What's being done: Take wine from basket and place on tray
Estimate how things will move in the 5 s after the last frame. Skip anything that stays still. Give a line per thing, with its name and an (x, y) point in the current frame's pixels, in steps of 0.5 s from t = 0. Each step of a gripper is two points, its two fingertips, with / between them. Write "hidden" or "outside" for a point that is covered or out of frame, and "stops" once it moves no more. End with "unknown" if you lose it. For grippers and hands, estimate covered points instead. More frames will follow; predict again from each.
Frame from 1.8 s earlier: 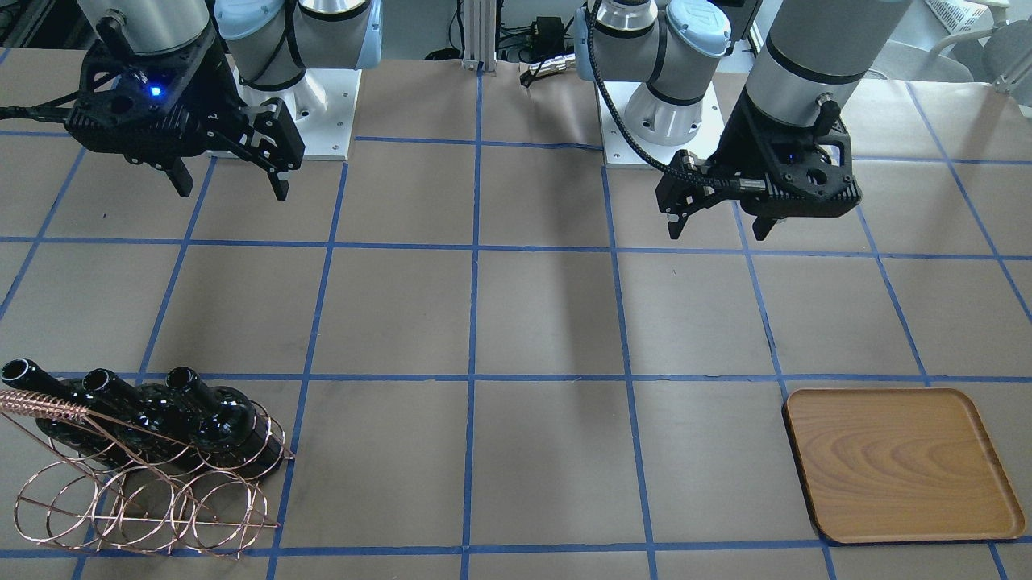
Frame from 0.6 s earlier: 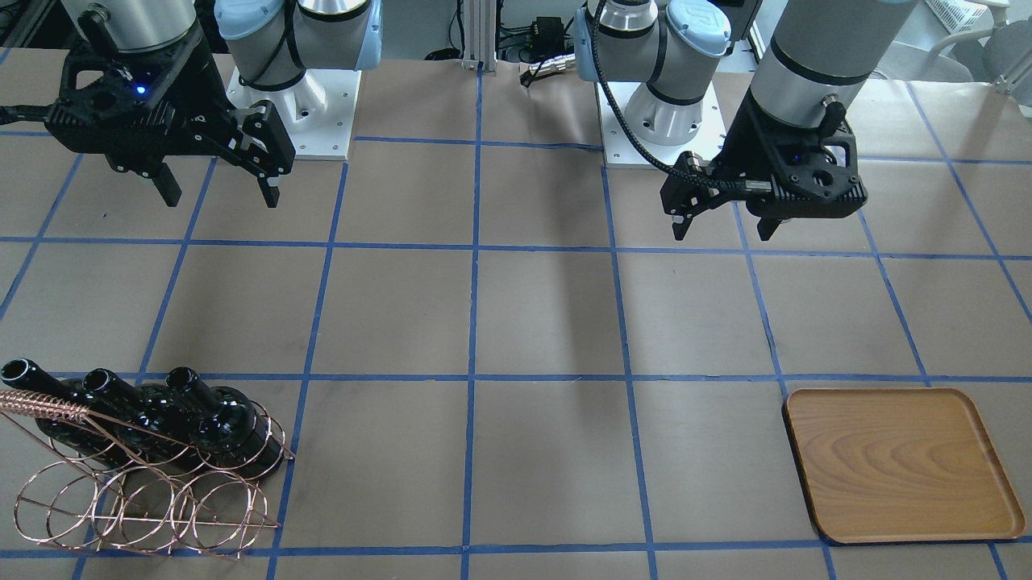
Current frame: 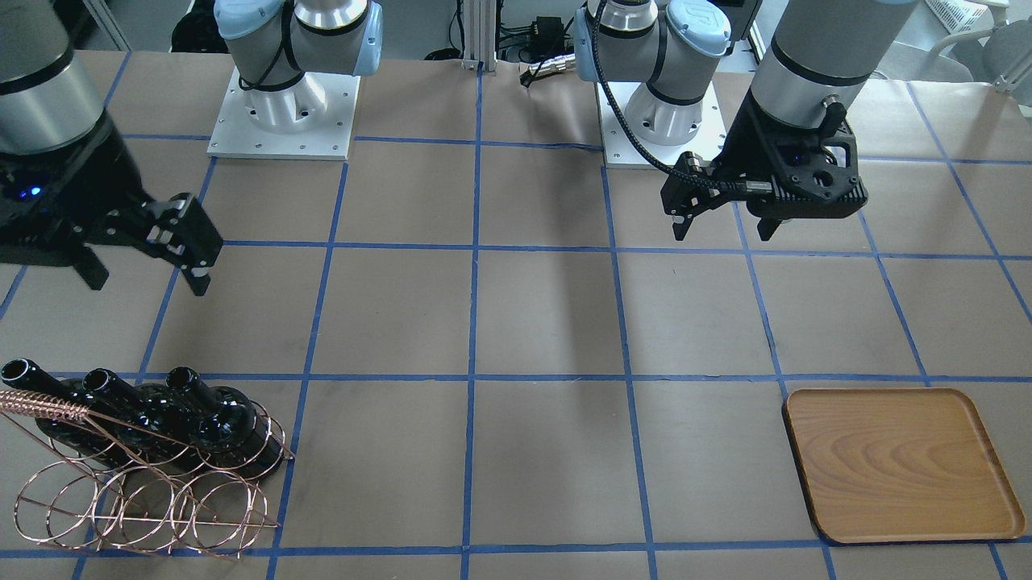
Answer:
dark wine bottle: (153, 414) (153, 414) (153, 414) (145, 409) (127, 398) (109, 388) (167, 361) (272, 324) (347, 321) (419, 321) (486, 321)
robot's left gripper: (758, 235)/(680, 235) (758, 235)/(680, 235) (756, 235)/(679, 235) (758, 235)/(681, 235) (758, 235)/(681, 235) (758, 235)/(681, 235) (759, 235)/(682, 236) (760, 235)/(683, 236) (813, 237)/(735, 243) (853, 241)/(773, 243) (867, 240)/(787, 244)
robot's right gripper: (201, 283)/(105, 276) (125, 373)/(32, 369) (133, 391)/(46, 388) (138, 392)/(66, 391) (117, 395)/(87, 394) (66, 367)/(32, 366) (55, 293)/(17, 291) (247, 279)/(216, 274) (388, 300)/(361, 293) (472, 295)/(447, 288) (492, 287)/(467, 280)

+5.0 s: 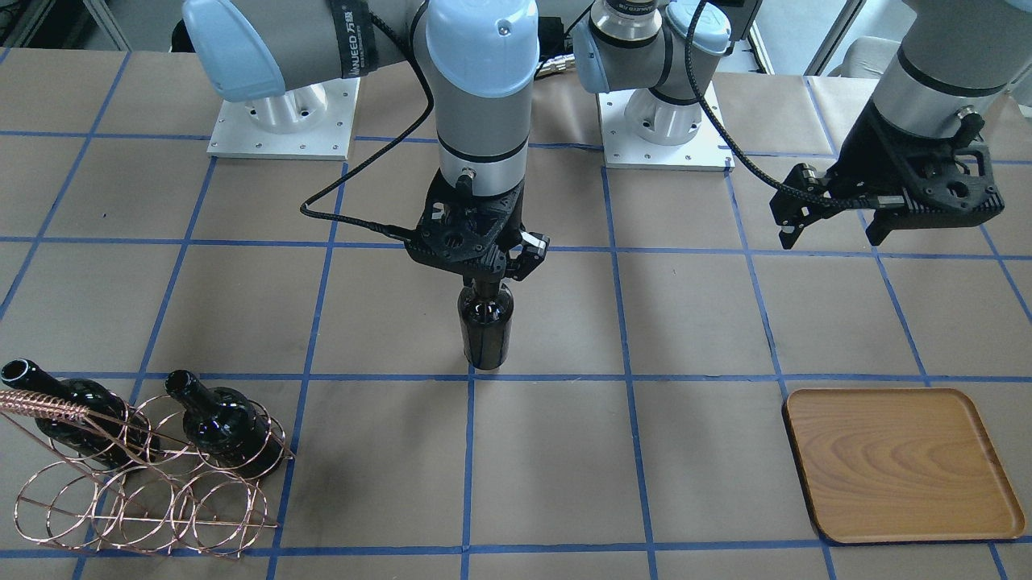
robot's left gripper: (867, 240)/(787, 244) (867, 240)/(787, 244) (867, 237)/(787, 241) (865, 237)/(785, 241) (856, 245)/(775, 248) (771, 245)/(687, 241) (657, 236)/(576, 225) (576, 254)/(500, 240) (542, 279)/(470, 266) (521, 293)/(461, 281) (513, 295)/(469, 286)
robot's right gripper: (492, 288)/(467, 281) (492, 288)/(469, 281) (496, 293)/(472, 286) (514, 295)/(452, 279) (437, 283)/(359, 267) (301, 251)/(213, 240) (279, 232)/(190, 227) (285, 216)/(198, 211) (286, 214)/(200, 208) (286, 214)/(199, 209) (285, 206)/(197, 201)

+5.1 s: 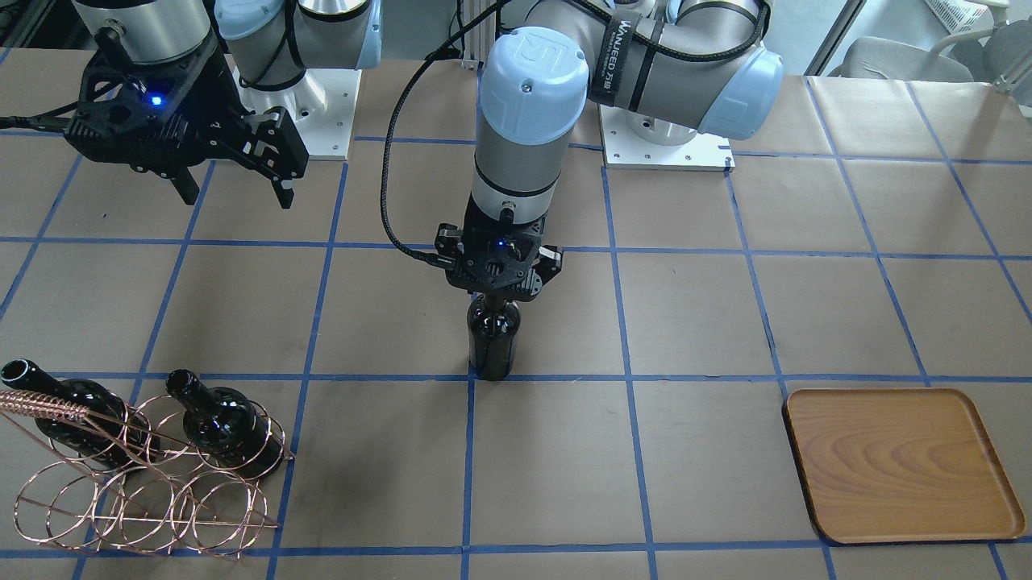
dark wine bottle: (493, 330) (561, 356) (629, 381) (722, 401) (846, 416) (947, 430) (944, 438) (941, 445) stops
robot's left gripper: (509, 295)/(473, 288) (507, 297)/(483, 292) (592, 330)/(565, 324) (792, 362)/(762, 357) (958, 373)/(927, 369) (1025, 395)/(996, 391) (1018, 407)/(991, 404) (1014, 416)/(987, 413) outside/(975, 398) outside/(968, 314) (955, 258)/(869, 258)

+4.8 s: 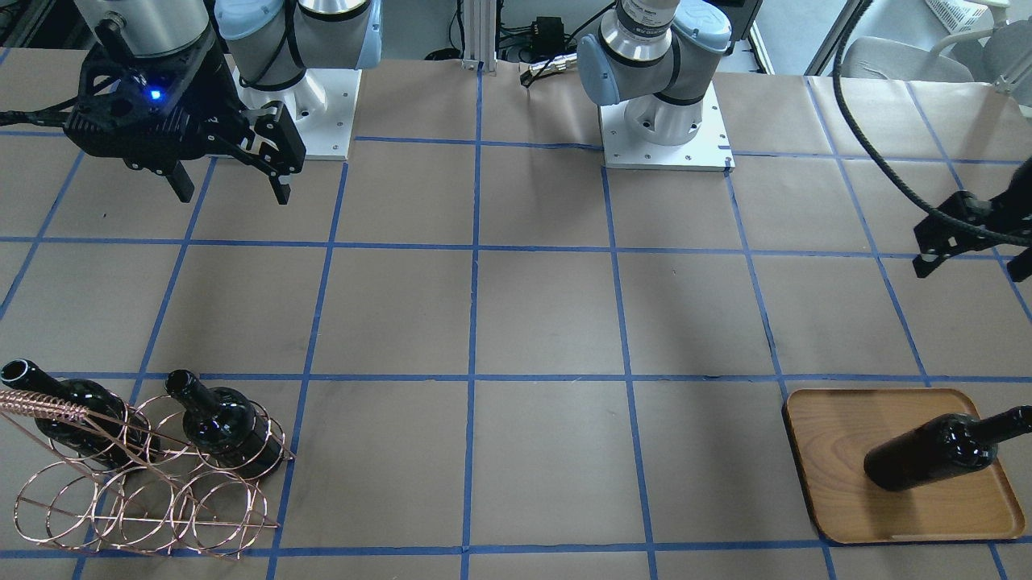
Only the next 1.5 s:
robot's left gripper: (1008, 275)/(920, 272) (860, 236)/(774, 237) (755, 226)/(672, 218) (758, 221)/(675, 213)

